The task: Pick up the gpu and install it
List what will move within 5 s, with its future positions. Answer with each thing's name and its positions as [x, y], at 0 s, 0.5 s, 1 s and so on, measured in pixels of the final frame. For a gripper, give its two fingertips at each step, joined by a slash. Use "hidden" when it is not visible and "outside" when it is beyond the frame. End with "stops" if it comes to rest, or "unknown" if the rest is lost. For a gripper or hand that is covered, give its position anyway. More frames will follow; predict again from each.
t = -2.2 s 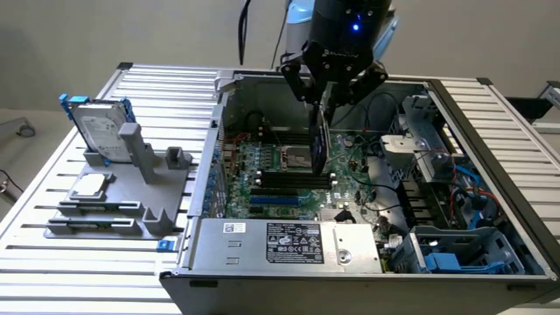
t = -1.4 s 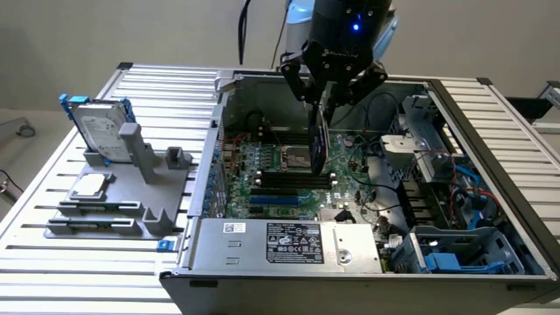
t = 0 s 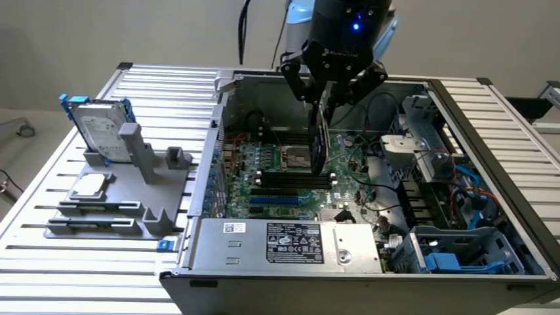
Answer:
gripper: [323, 120]/[312, 120] [322, 121]/[311, 120] [322, 121]/[311, 122] [321, 122]/[311, 123] [321, 123]/[311, 125] [320, 124]/[310, 126] [319, 125]/[310, 128] [319, 126]/[310, 130] [318, 127]/[311, 132] stops

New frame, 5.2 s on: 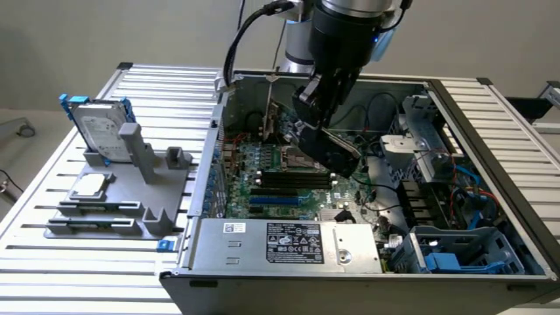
graphics card with black cooler: [312, 143] [311, 143] [311, 144] [311, 145] [311, 145] [310, 146] [310, 147] [309, 147] [308, 149] [305, 150] [297, 152]
gripper: [317, 131]/[311, 136] [317, 133]/[312, 138] [316, 135]/[312, 141] [316, 138]/[313, 144] [315, 138]/[313, 145] [315, 137]/[313, 144] [314, 138]/[314, 145] [312, 140]/[312, 147] [312, 142]/[312, 149] [308, 144]/[309, 151] [300, 145]/[300, 153]

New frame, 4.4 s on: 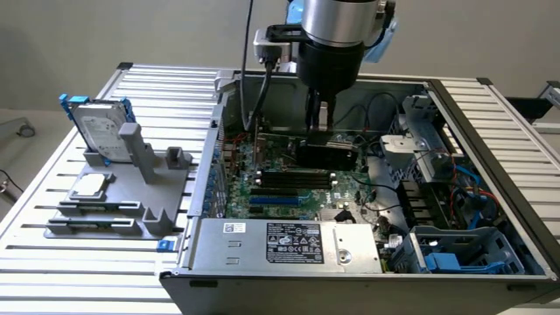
graphics card with black cooler: [306, 150] [299, 152] [292, 154] [289, 157] [287, 161] [285, 164] [283, 166] [281, 168] [280, 171] [277, 174] [274, 176]
gripper: [309, 143]/[310, 151] [302, 145]/[302, 152] [294, 146]/[294, 154] [291, 149]/[292, 157] [290, 154]/[291, 161] [286, 157]/[287, 165] [285, 158]/[285, 166] [284, 159]/[285, 167] [282, 163]/[283, 170] [280, 166]/[280, 174] [279, 170]/[279, 177]

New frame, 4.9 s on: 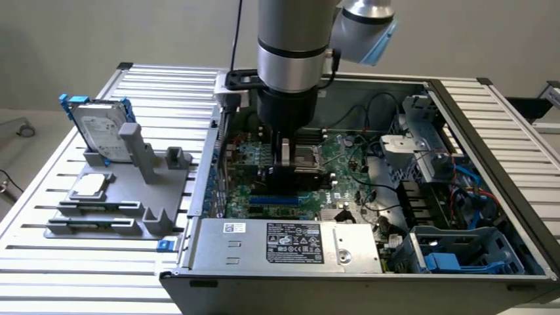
graphics card with black cooler: [275, 176] [273, 179] [272, 180] [272, 181] [271, 182] [270, 183] stops
gripper: [279, 169]/[279, 177] [278, 172]/[279, 180] [278, 173]/[279, 181] [278, 174]/[278, 182] [277, 175]/[277, 183] [276, 177]/[277, 184] stops

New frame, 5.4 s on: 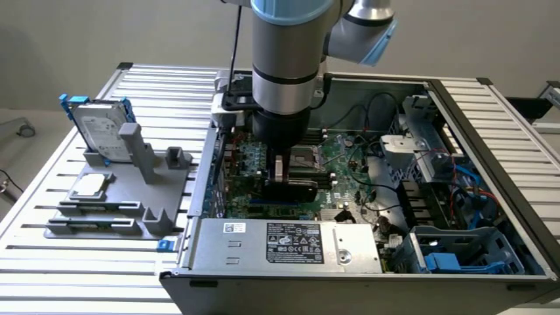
gripper: [274, 181]/[275, 189] [274, 181]/[275, 189] [274, 181]/[274, 189] [273, 181]/[273, 189] [273, 182]/[273, 189] [273, 182]/[273, 190] [273, 181]/[273, 189] [272, 177]/[273, 192] [272, 174]/[272, 189] [272, 167]/[272, 182] [272, 166]/[272, 174]

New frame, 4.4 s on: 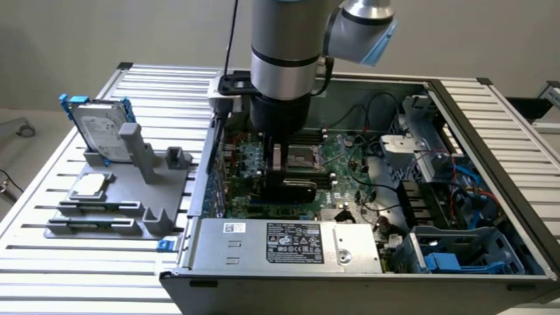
gripper: [272, 168]/[272, 183] [272, 165]/[272, 176] [272, 169]/[272, 171] [272, 170]/[272, 170] [272, 170]/[272, 170] [272, 170]/[272, 170] [272, 171]/[272, 171] [272, 172]/[272, 172] [271, 174]/[271, 174] stops

